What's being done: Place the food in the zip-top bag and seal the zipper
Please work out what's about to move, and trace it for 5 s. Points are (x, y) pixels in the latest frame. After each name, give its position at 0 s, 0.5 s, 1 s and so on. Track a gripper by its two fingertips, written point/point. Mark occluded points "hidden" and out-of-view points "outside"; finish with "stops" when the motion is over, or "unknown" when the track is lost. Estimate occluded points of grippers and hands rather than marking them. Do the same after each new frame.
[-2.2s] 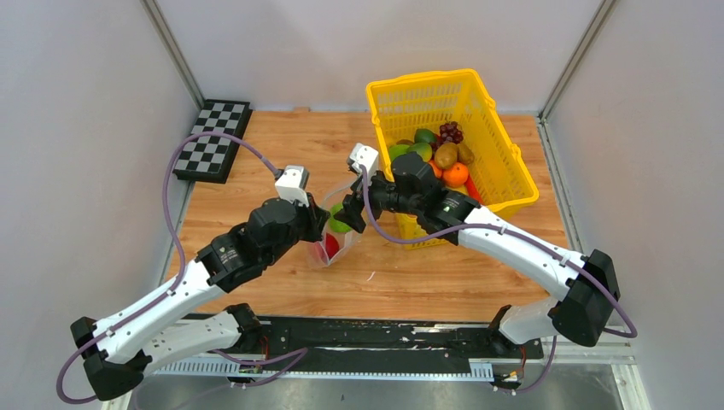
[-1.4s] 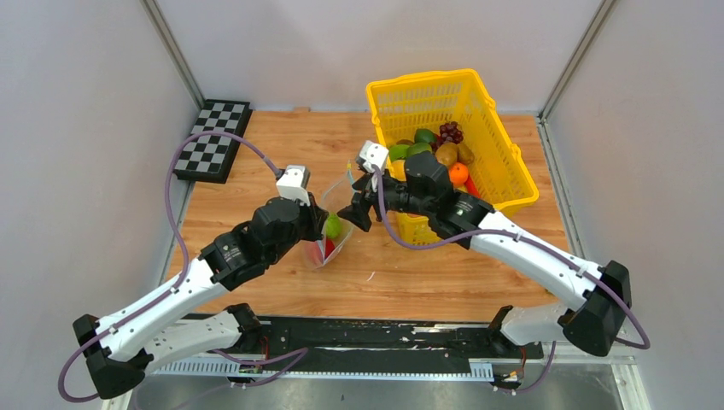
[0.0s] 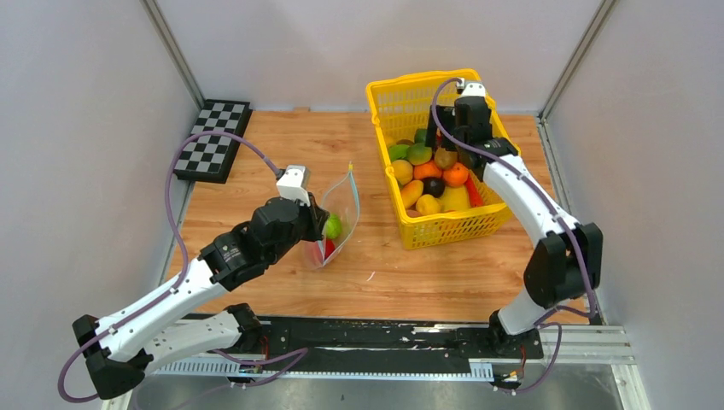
brown potato: (446, 155) (445, 156) (445, 157) (437, 173) (430, 189) (427, 184) (424, 171) (407, 175) (373, 199) (361, 204) (349, 208)
robot's right gripper: (430, 134)/(464, 137) (432, 145)/(462, 148) (435, 151)/(456, 154) (422, 162)/(441, 163) (415, 188)/(433, 186) (415, 178)/(433, 175) (420, 164)/(438, 159) (401, 178)/(412, 167) (367, 208)/(373, 188) (344, 216)/(351, 195) (349, 218)/(357, 197)

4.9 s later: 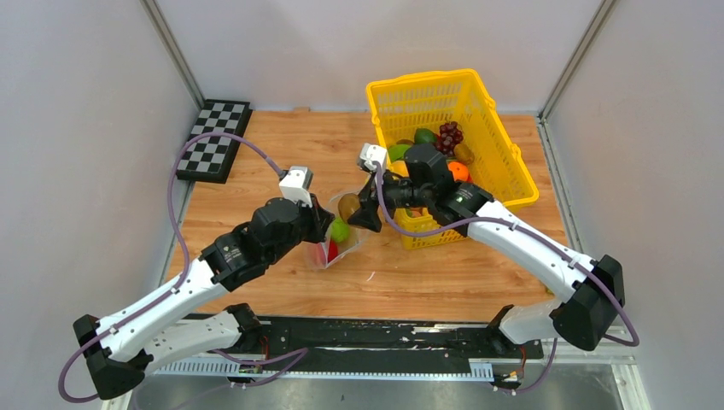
brown potato: (351, 208) (343, 208) (339, 234) stops
bunch of purple grapes: (448, 138) (448, 138) (448, 138) (448, 138) (448, 138) (448, 138) (448, 140) hidden hidden (441, 152) (441, 149)
robot's right gripper: (349, 219)/(356, 198) (341, 217)/(352, 196) (342, 207)/(361, 182) (351, 200)/(370, 176) (395, 165)/(424, 153) (437, 160)/(467, 159) (436, 141)/(464, 142) (434, 152)/(455, 153) (436, 159)/(442, 160) (431, 164)/(433, 164) (433, 160)/(434, 160)

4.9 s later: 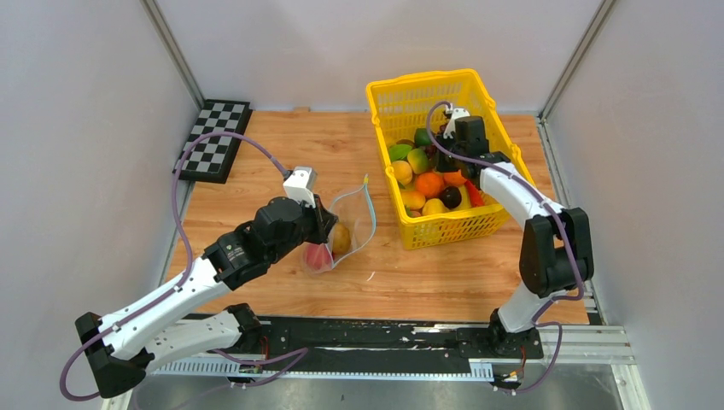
bunch of purple grapes: (441, 149) (442, 148) (443, 151) (440, 159) (440, 165) (441, 163) (440, 163) (436, 161) (432, 164) (406, 174) (374, 188)
robot's right gripper: (432, 161)/(434, 161) (430, 139)/(455, 140) (433, 145)/(444, 146) (439, 154)/(441, 155) (442, 155)/(443, 155) (446, 142)/(447, 143) (442, 140)/(443, 140) (438, 136)/(439, 136) (434, 138)/(435, 138) (407, 150)/(408, 149) (366, 166)/(367, 165)

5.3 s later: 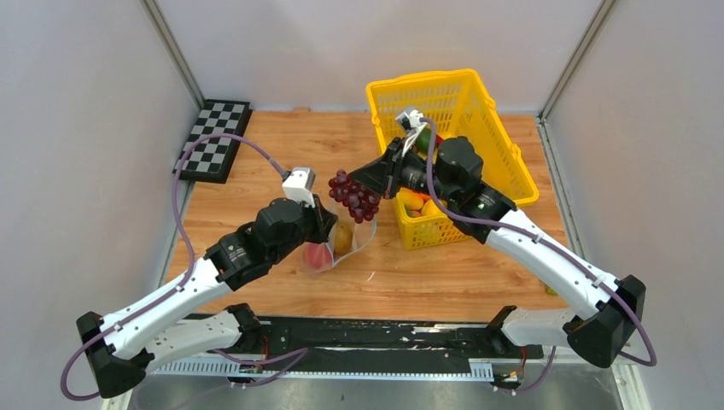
clear zip-top bag: (339, 230) (338, 231) (337, 232) (337, 232) (337, 232) (336, 232) (331, 234) (325, 236) (320, 238) (319, 236) (315, 228)
bright green fruit: hidden hidden (332, 230) (331, 230) (331, 229) (326, 229) (320, 229) (315, 228) (311, 228) (313, 228) (316, 216)
red peach: (317, 256) (316, 255) (315, 254) (315, 254) (314, 254) (312, 254) (307, 256) (299, 257) (294, 258) (296, 259) (303, 250)
bunch of purple grapes: (354, 196) (347, 204) (349, 211) (354, 220) (354, 222) (345, 226) (334, 233) (327, 237) (322, 240) (322, 241) (317, 233)
robot's left gripper: (336, 216)/(336, 216) (333, 214)/(333, 214) (327, 211)/(327, 211) (325, 211)/(325, 211) (326, 211)/(326, 211) (322, 212)/(322, 212) (310, 210)/(310, 210) (302, 211)/(302, 211) (299, 211)/(299, 211) (300, 211)/(300, 211) (289, 211)/(289, 211)
robot's right gripper: (350, 174)/(351, 173) (345, 185)/(346, 184) (348, 191)/(349, 190) (349, 204)/(350, 203) (348, 209)/(348, 208) (337, 210)/(338, 209) (331, 202)/(332, 201) (305, 218)/(318, 204) (328, 210)/(344, 192) (346, 234)/(354, 228) (333, 213)/(333, 212)

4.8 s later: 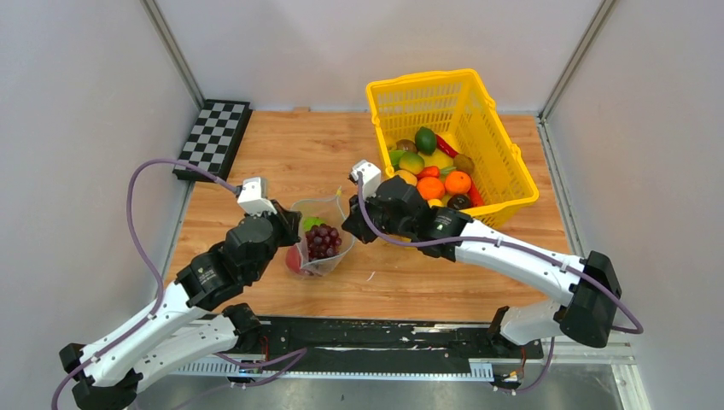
clear zip-top bag: (319, 236) (311, 220) (314, 230) (315, 239) (315, 240) (316, 241) (319, 241) (324, 239) (321, 240) stops
bright green fruit: (313, 228) (320, 203) (307, 225) stops
red peach: (297, 259) (310, 239) (296, 261) (287, 255) (287, 255) (288, 256) (291, 256) (295, 256) (291, 256) stops
bunch of purple grapes: (322, 241) (311, 223) (313, 238) (313, 240) (315, 241) (317, 241) (320, 241) (323, 241) (321, 243) stops
robot's right gripper: (343, 226)/(344, 225) (325, 202)/(326, 201) (329, 207)/(331, 205) (344, 217)/(346, 215) (339, 231)/(355, 221) (339, 240)/(348, 234) (347, 231)/(348, 230) (359, 221)/(361, 220) (371, 195)/(392, 176) (431, 153)/(460, 151) (390, 181)/(413, 176)

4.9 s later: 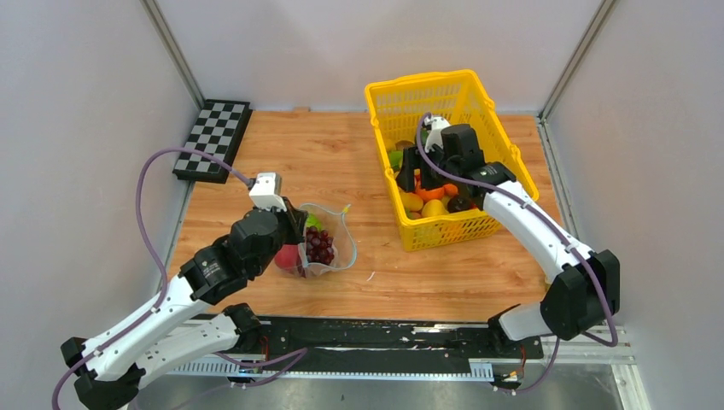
green-yellow mango: hidden (400, 168) (400, 168) (401, 168) (403, 168) (389, 180) (373, 193) (357, 208) (328, 235) (318, 227) (313, 224)
yellow plastic basket: (447, 157) (430, 162) stops
robot's right gripper: (395, 182)/(418, 177) (388, 169)/(415, 162) (389, 162)/(417, 155) (388, 163)/(412, 156) (392, 168)/(410, 163) (402, 162)/(422, 158) (399, 161)/(418, 154) (352, 222)/(360, 202) (329, 248)/(336, 225) (318, 240)/(329, 217) (311, 235)/(325, 213)

